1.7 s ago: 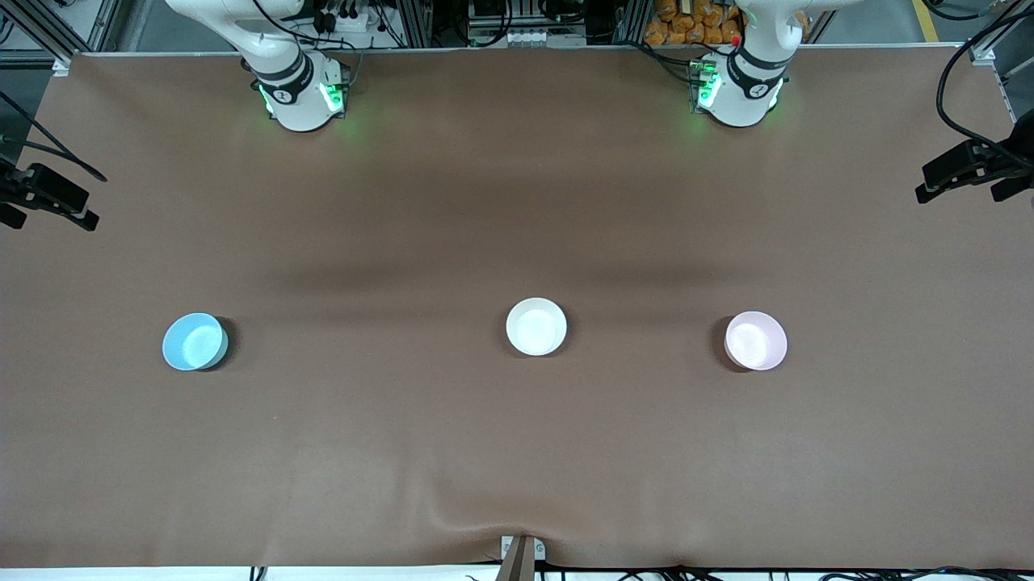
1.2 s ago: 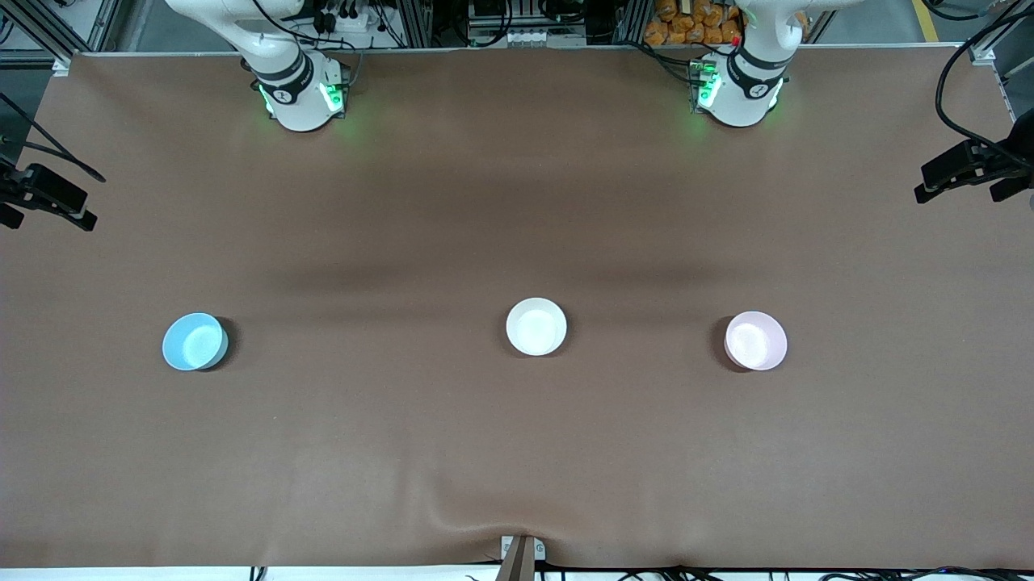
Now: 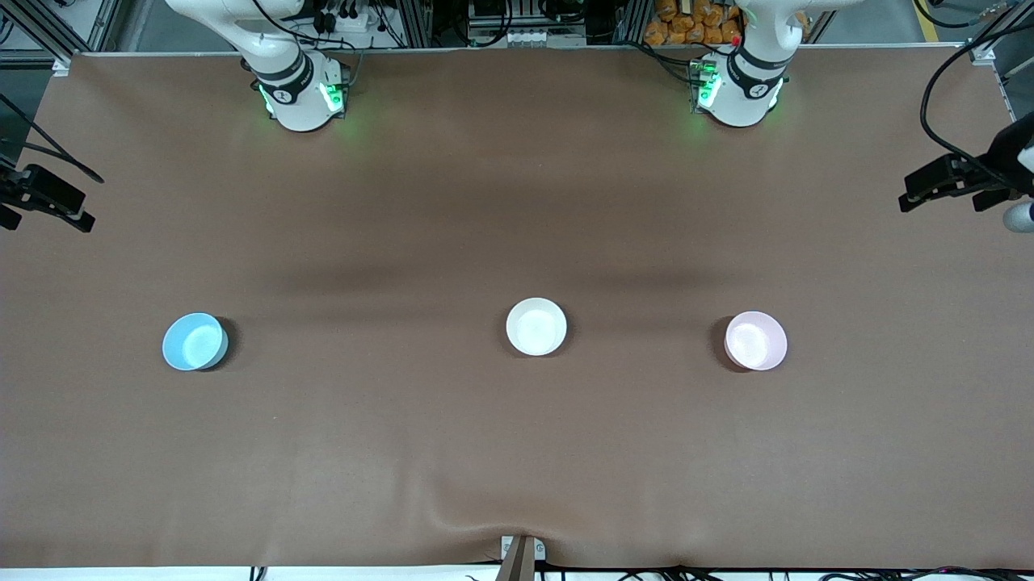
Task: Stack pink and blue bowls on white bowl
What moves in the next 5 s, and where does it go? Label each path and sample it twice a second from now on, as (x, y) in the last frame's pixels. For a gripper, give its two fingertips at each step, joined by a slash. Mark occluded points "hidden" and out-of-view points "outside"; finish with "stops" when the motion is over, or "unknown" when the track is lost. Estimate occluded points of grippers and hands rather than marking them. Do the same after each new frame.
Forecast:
pink bowl: (756, 341) (756, 341) (756, 341) (756, 341) (756, 341) (756, 341) (755, 341) (747, 341) (718, 344) (627, 333) (550, 324)
robot's left gripper: (904, 206)/(971, 203) (890, 255)/(950, 253) (836, 309)/(887, 309) (803, 334)/(837, 335) (786, 332)/(810, 335) (778, 333)/(800, 336) (773, 338)/(790, 340) (775, 340)/(776, 340) (743, 344)/(744, 344) (644, 325)/(645, 325) (566, 322)/(567, 322)

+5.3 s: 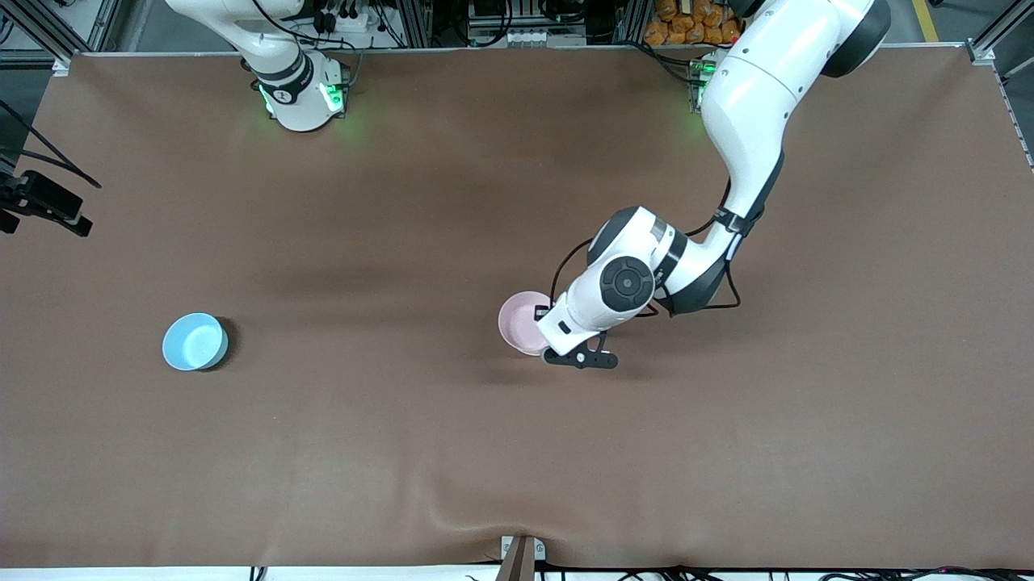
robot's left gripper: (553, 322)/(554, 323) (559, 327)/(561, 328) (562, 323)/(563, 323) (553, 321)/(572, 322) (557, 330)/(602, 331) (669, 364)/(716, 355) (730, 363)/(779, 355) (844, 289)/(907, 282) (914, 209)/(986, 204) (904, 184)/(972, 180) (900, 194)/(969, 192)
robot's right gripper: (18, 227)/(86, 230) (17, 227)/(85, 230) (22, 232)/(89, 234) (61, 290)/(119, 295) (67, 354)/(118, 361) (125, 352)/(169, 352) (143, 342)/(184, 338) (163, 340)/(181, 338) (170, 342)/(171, 342) (148, 342)/(149, 342) (164, 332)/(165, 332)

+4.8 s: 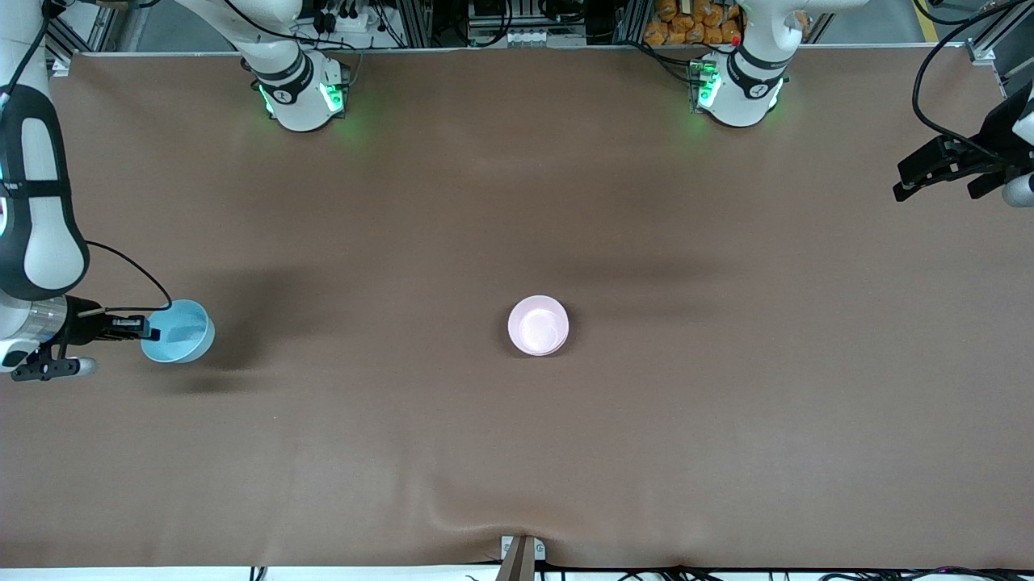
blue bowl: (178, 331) (261, 334) (344, 337) (418, 339) (478, 340) (525, 326) (526, 323) (530, 318) (535, 319) stops
robot's right gripper: (154, 335)/(155, 335) (190, 331)/(192, 331) (300, 332)/(301, 332) (408, 330)/(409, 331) (462, 329)/(463, 330) (508, 314)/(509, 314) (506, 309)/(507, 310) (511, 306)/(512, 306) (512, 305)/(515, 307) (463, 330)/(492, 345) (301, 343)/(341, 358)

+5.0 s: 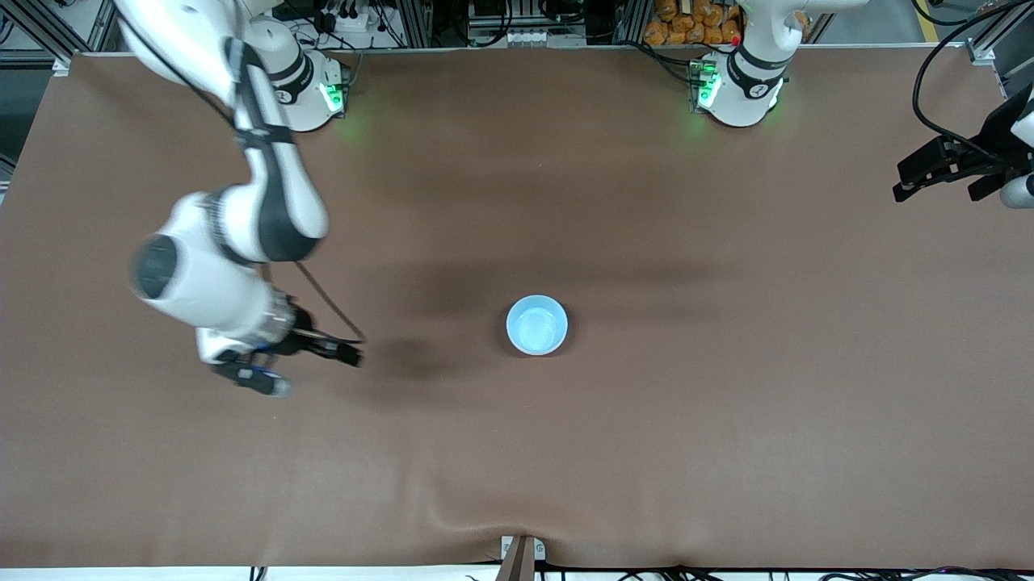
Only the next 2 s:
robot's right gripper: (314, 346)/(353, 360) (206, 302)/(251, 312) (137, 243)/(193, 247) (67, 207)/(131, 203) (49, 204)/(114, 201)

